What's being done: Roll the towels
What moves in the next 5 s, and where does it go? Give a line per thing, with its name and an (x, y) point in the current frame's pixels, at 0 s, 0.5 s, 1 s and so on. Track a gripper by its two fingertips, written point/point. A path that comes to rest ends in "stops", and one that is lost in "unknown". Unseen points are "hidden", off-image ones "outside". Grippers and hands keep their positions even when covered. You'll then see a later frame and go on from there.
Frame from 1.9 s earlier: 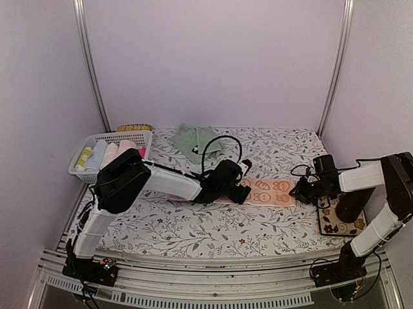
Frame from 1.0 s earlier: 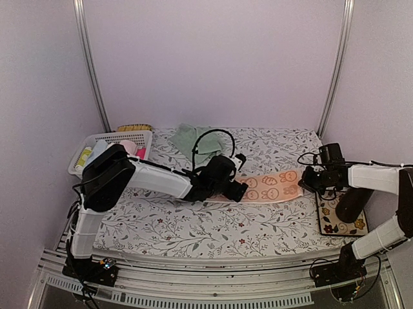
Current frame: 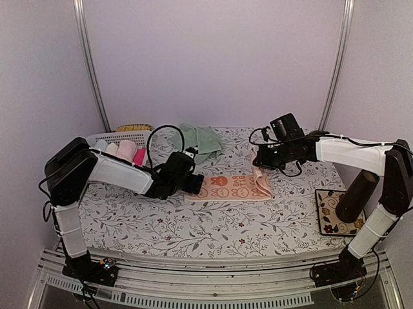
orange bunny-print towel: (237, 185) (222, 187) (220, 187) stops
robot's left gripper: (177, 171)/(199, 179) (156, 172)/(180, 175) (153, 171)/(178, 172) (154, 173)/(178, 175) (171, 174)/(193, 179) (187, 190)/(204, 193) (189, 191)/(205, 192) (192, 191)/(203, 192) (196, 191)/(196, 191) (191, 191)/(193, 191) (183, 194)/(198, 195)
robot's right gripper: (254, 164)/(254, 164) (217, 172)/(217, 172) (204, 174)/(204, 174) (197, 181)/(204, 181) (213, 176)/(222, 177) (243, 177)/(253, 178) stops

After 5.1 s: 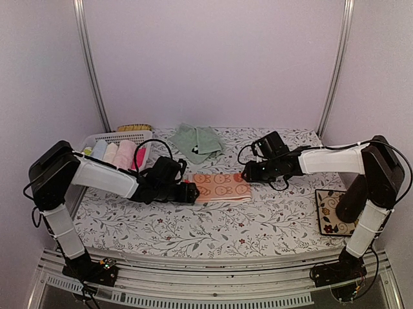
orange bunny-print towel: (218, 187) (218, 188) (218, 188) (218, 188) (218, 188) (218, 188) (218, 188) (218, 188) (227, 188) (245, 189) (248, 189)
robot's left gripper: (180, 192)/(198, 193) (193, 172)/(211, 171) (195, 179)/(212, 175) (194, 177)/(211, 174) (197, 175)/(215, 174) (196, 189)/(213, 187) (190, 178)/(210, 177) (182, 187)/(203, 187) (189, 183)/(207, 185) (218, 173)/(232, 180) (209, 174)/(228, 183)
robot's right gripper: (242, 176)/(253, 176) (228, 168)/(247, 172) (226, 172)/(243, 177) (228, 168)/(245, 174) (228, 182)/(244, 186) (229, 189)/(245, 193) (235, 164)/(254, 167) (242, 167)/(262, 169) (242, 167)/(262, 168) (256, 154)/(277, 156) (266, 172)/(285, 178)

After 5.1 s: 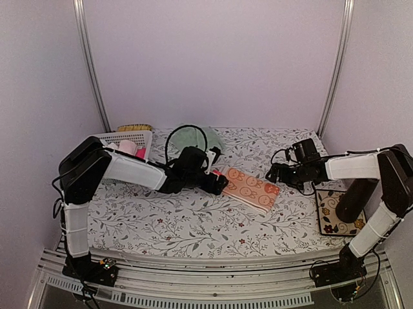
orange bunny-print towel: (248, 189) (248, 189) (248, 189) (248, 187) (243, 190) (241, 191) (241, 191) (242, 191) (242, 191) (241, 192) (237, 195)
robot's left gripper: (208, 174)/(228, 183) (209, 192)/(228, 197) (220, 189)/(237, 190) (216, 177)/(234, 177) (196, 174)/(216, 177) (215, 176)/(228, 193) (224, 195)/(229, 219) (237, 207)/(238, 223) (241, 208)/(240, 217) (239, 214)/(239, 215) (230, 220)/(230, 221)
robot's right gripper: (266, 177)/(285, 182) (260, 181)/(278, 188) (262, 182)/(281, 187) (247, 191)/(266, 193) (241, 204)/(262, 203) (243, 203)/(264, 202) (243, 205)/(263, 206) (256, 183)/(275, 186) (263, 179)/(282, 181) (266, 184)/(284, 181) (262, 195)/(278, 180)

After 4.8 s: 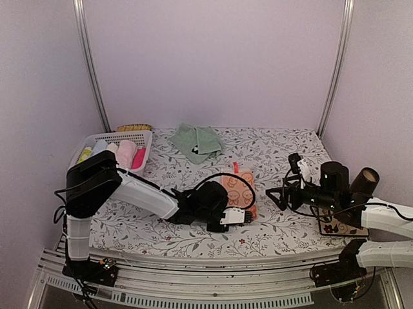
orange bunny-print towel: (238, 194) (235, 196) (235, 196) (235, 196) (234, 196) (232, 197) (230, 197) (229, 198) (232, 197) stops
robot's left gripper: (234, 219)/(234, 219) (223, 219)/(223, 219) (222, 215)/(222, 215) (222, 216)/(222, 216) (221, 216)/(221, 216) (215, 201)/(214, 218) (209, 192)/(210, 210) (210, 184)/(213, 203) (213, 186)/(216, 204) (215, 187)/(219, 204) (217, 183)/(222, 198)
robot's right gripper: (266, 192)/(282, 181) (249, 216)/(263, 192) (239, 239)/(244, 213) (240, 230)/(243, 212) (240, 219)/(241, 218) (237, 219)/(237, 219) (237, 216)/(237, 216) (235, 213)/(236, 213) (241, 215)/(241, 215) (243, 212)/(243, 212) (242, 211)/(242, 211)

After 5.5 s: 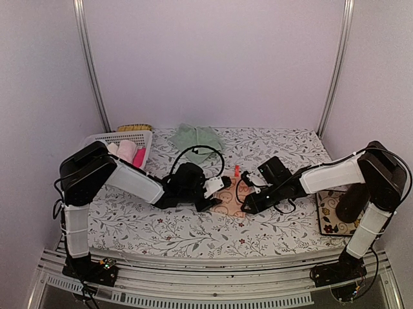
robot's left gripper: (215, 189)/(220, 201) (217, 189)/(223, 201) (218, 189)/(223, 201) (218, 189)/(223, 201) (212, 189)/(219, 203) (200, 188)/(206, 207) (206, 200)/(207, 220) (213, 205)/(213, 220) (214, 211)/(214, 224) (216, 216)/(216, 217) (220, 212)/(220, 213)
robot's right gripper: (242, 208)/(249, 206) (239, 207)/(249, 197) (233, 221)/(239, 207) (234, 214)/(237, 204) (233, 212)/(234, 211) (232, 217)/(233, 215) (231, 222)/(231, 220) (230, 222)/(230, 221) (231, 221)/(231, 220) (232, 221)/(234, 216) (244, 208)/(250, 194)

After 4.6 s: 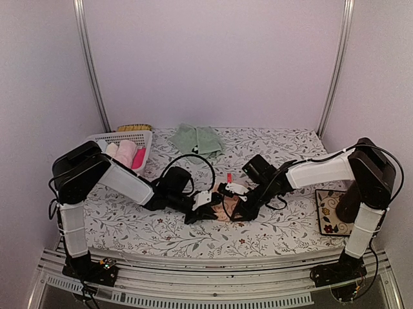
orange bunny-print towel: (228, 201) (233, 200) (232, 194) (232, 192) (232, 192) (232, 191) (230, 192) (226, 196) (221, 203) (220, 205) (219, 205)
robot's left gripper: (216, 216)/(216, 217) (221, 212)/(221, 212) (221, 205)/(221, 206) (221, 203)/(222, 203) (221, 203)/(221, 203) (220, 203)/(220, 203) (216, 201)/(219, 204) (193, 194)/(201, 205) (192, 206)/(196, 227) (203, 217)/(204, 239) (210, 213)/(210, 230)
robot's right gripper: (232, 219)/(235, 213) (245, 207)/(252, 193) (240, 215)/(245, 197) (241, 224)/(241, 207) (237, 214)/(238, 199) (238, 206)/(239, 199) (236, 205)/(237, 202) (235, 212)/(235, 209) (230, 220)/(230, 218) (227, 224)/(227, 222) (227, 225)/(227, 223)

